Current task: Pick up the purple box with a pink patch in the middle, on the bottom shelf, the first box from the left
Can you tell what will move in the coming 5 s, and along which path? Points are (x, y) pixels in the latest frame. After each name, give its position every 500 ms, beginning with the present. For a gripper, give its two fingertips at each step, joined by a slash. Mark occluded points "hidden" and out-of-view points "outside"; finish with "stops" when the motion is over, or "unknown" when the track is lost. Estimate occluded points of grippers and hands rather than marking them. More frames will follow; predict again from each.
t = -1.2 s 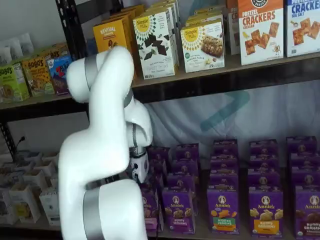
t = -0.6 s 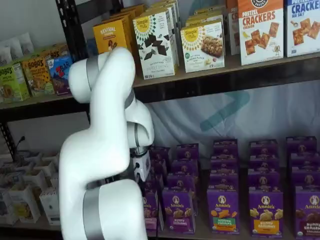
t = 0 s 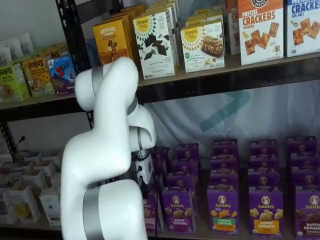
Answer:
gripper: (146, 196)/(151, 182) (147, 199)/(152, 185) (148, 203)/(153, 189) (148, 207)/(153, 192) (149, 208)/(154, 195) (150, 208)/(154, 197) (151, 207)/(153, 199) (151, 207)/(153, 200) (151, 206)/(153, 201) (149, 207)/(151, 202) (146, 209)/(148, 204)

